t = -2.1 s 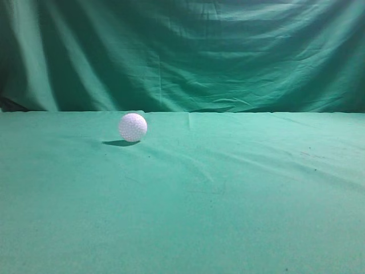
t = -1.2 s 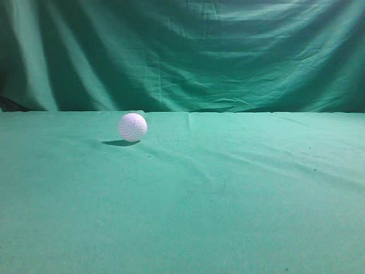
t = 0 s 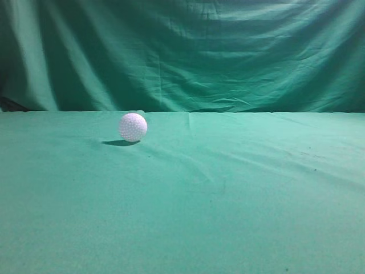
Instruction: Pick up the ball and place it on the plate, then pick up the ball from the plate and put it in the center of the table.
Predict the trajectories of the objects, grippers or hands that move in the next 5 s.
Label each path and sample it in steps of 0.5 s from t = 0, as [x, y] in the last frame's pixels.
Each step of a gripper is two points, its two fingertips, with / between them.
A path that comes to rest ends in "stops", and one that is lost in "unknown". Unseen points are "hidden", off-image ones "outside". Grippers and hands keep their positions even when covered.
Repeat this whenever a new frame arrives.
white dimpled ball: [133, 127] [133, 127] [133, 127] [133, 127] [133, 127] [133, 127] [133, 127] [133, 127] [128, 118] [112, 86] hidden
left gripper: outside outside outside [80, 47]/[87, 43] [116, 82]/[130, 81] [120, 105]/[151, 107] [120, 121]/[158, 125] [124, 126]/[157, 130] [120, 116]/[144, 121] [103, 84]/[128, 88] outside

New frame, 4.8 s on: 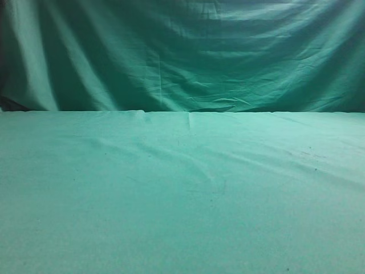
white dimpled ball: hidden hidden hidden hidden hidden hidden hidden [11, 216] [61, 216] [116, 212] [144, 189]

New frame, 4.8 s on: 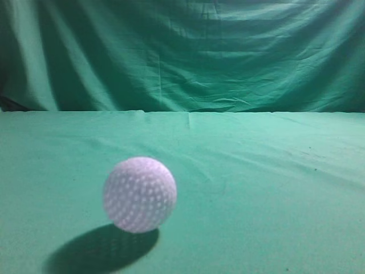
white dimpled ball: [140, 195] [152, 176] [170, 171] [181, 168] [182, 168] [183, 168] [189, 166] [146, 56] [145, 67] [141, 98] [135, 121]
right gripper: outside outside outside [187, 83]/[246, 97] [159, 137]/[229, 137] [158, 185]/[220, 166] [171, 197]/[209, 183] [128, 74]/[164, 73] [130, 81]/[161, 80] [126, 113]/[156, 110] [117, 135]/[153, 130]

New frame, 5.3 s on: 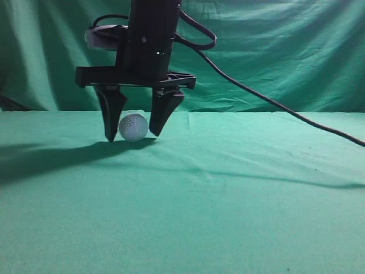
right gripper: [111, 140]/[155, 135] [120, 32]/[135, 33] outside outside outside outside outside outside outside outside outside

